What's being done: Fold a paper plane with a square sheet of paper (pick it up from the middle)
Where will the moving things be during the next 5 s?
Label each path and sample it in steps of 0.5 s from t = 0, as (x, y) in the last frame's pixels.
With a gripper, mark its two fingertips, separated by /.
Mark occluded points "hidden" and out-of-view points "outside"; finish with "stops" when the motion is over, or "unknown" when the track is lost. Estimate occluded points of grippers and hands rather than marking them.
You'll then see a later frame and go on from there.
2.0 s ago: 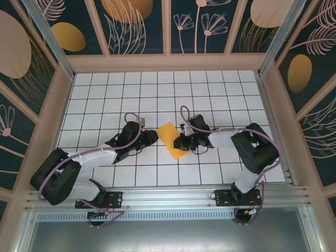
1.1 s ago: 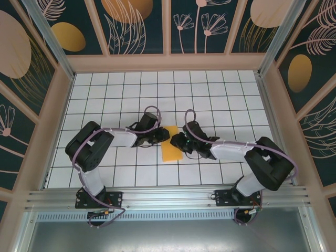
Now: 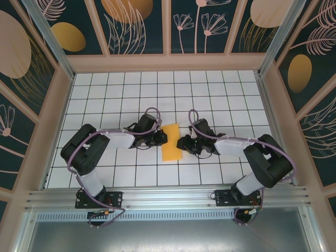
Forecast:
robot's left gripper: (166, 140)/(167, 140) (166, 142)/(167, 142) (166, 142)/(167, 142) (166, 142)/(167, 142) (166, 142)/(167, 142) (166, 142)/(167, 142) (163, 139)/(168, 139) (168, 154)/(176, 159) (171, 154)/(180, 160) (175, 153)/(175, 154) (174, 154)/(174, 155)

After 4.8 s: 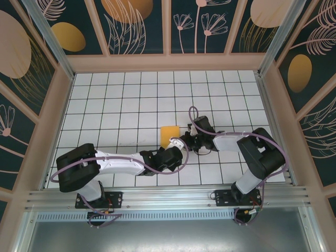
robot's left gripper: (175, 154)/(175, 154) (174, 155)/(174, 156) (172, 154)/(172, 154) (172, 151)/(172, 151) (169, 149)/(169, 149) (168, 148)/(168, 148) stops
robot's right gripper: (177, 145)/(178, 145) (177, 135)/(179, 136) (171, 132)/(172, 132) stops

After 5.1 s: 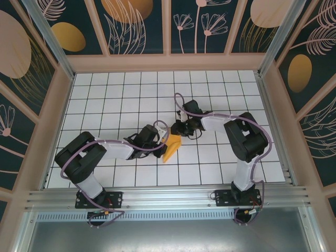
robot's right gripper: (172, 133)/(174, 134) (173, 132)/(175, 133) (174, 132)/(175, 133) (173, 132)/(175, 133) (173, 132)/(175, 133) (173, 132)/(175, 133) (173, 132)/(175, 133) (178, 131)/(181, 132) (172, 141)/(173, 142) (174, 146)/(175, 146) (175, 143)/(177, 144)

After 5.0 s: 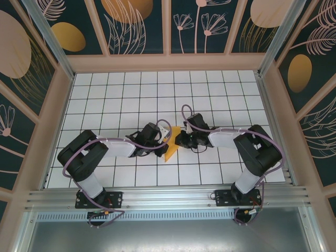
robot's right gripper: (176, 143)/(177, 143) (178, 142)/(179, 143) (175, 142)/(176, 143) (172, 148)/(174, 148) (173, 145)/(174, 146) (172, 147)/(173, 147) (172, 148)/(173, 148) (170, 151)/(171, 151) (170, 152)/(171, 152) (181, 133)/(182, 134) (176, 128)/(177, 128)

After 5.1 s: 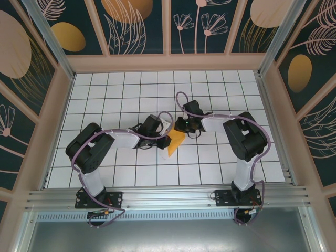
robot's right gripper: (176, 128)/(177, 128) (176, 128)/(177, 128) (176, 128)/(177, 128) (176, 144)/(177, 145) (170, 151)/(171, 152) (171, 152)/(172, 153) (170, 150)/(171, 151) (169, 153)/(170, 153) (168, 155)/(169, 155) (172, 145)/(173, 146) (173, 149)/(174, 149)

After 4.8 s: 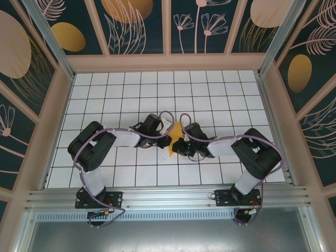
robot's left gripper: (171, 141)/(171, 141) (171, 141)/(171, 141) (171, 141)/(171, 141) (171, 141)/(171, 141) (171, 141)/(171, 141) (171, 141)/(171, 141) (171, 141)/(172, 141) (168, 135)/(174, 138) (173, 134)/(174, 134) (171, 142)/(171, 142) (171, 142)/(171, 143)
robot's right gripper: (173, 149)/(174, 150) (174, 142)/(175, 143) (175, 145)/(176, 146) (178, 140)/(179, 141) (180, 137)/(182, 137) (182, 136)/(183, 137) (183, 136)/(184, 137) (182, 132)/(184, 133) (177, 138)/(178, 138) (176, 139)/(178, 139) (173, 141)/(174, 142)

